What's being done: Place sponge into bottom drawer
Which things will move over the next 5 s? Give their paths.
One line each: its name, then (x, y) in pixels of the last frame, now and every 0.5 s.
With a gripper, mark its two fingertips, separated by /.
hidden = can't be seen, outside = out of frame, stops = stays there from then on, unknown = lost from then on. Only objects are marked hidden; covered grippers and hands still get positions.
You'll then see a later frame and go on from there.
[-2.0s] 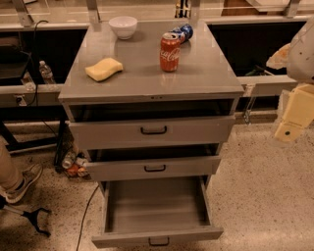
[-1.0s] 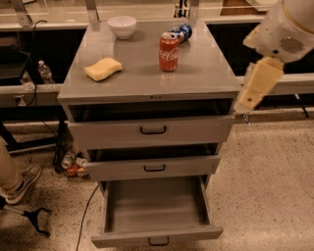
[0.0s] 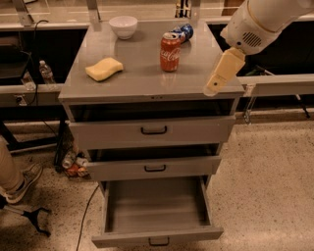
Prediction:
robot gripper: (209, 94)/(208, 87) (180, 77)/(178, 69) (156, 63)/(154, 56) (142, 61)/(141, 54) (140, 61)/(139, 54) (125, 65)/(124, 57) (110, 69)/(110, 59) (105, 73)/(105, 62) (106, 77)/(105, 64) (107, 81)/(105, 66) (107, 79)/(105, 67)

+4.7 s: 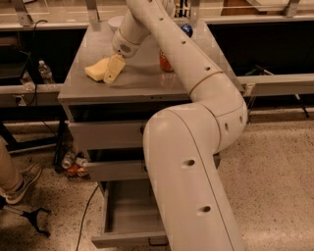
yellow sponge: (103, 69) (100, 71) (98, 65) (96, 55) (94, 46) (95, 48) (104, 35) (115, 27) (124, 41) (133, 56) (147, 78)
robot gripper: (107, 82)/(105, 67) (107, 77)/(105, 68) (106, 69)/(104, 62) (105, 60)/(103, 53) (104, 51)/(102, 43) (104, 52)/(103, 45) (112, 42)/(112, 36) (122, 36)/(123, 30) (130, 52)/(132, 45) (138, 67)/(142, 60) (151, 88)/(156, 79)

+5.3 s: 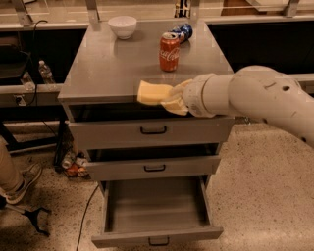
yellow sponge: (158, 94) (162, 107) (165, 121) (171, 148) (178, 177) (177, 181) (175, 195) (173, 201) (166, 202) (157, 202) (151, 201)
robot gripper: (162, 103)/(167, 93) (167, 115)/(172, 105) (170, 128)/(175, 119) (176, 155)/(181, 146) (182, 183)/(186, 175) (181, 187)/(186, 179) (179, 200)/(183, 194) (176, 206)/(180, 200) (169, 207)/(173, 201) (160, 206)/(164, 201) (155, 205)/(158, 200)

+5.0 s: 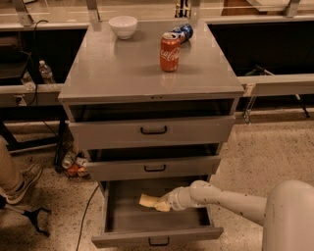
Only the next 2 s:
yellow sponge: (151, 201) (149, 201) (148, 206) (147, 213) (145, 221)
robot gripper: (155, 205)/(158, 200) (153, 205)/(156, 200) (150, 206)/(156, 199) (147, 209)/(157, 198) (143, 212)/(158, 196)

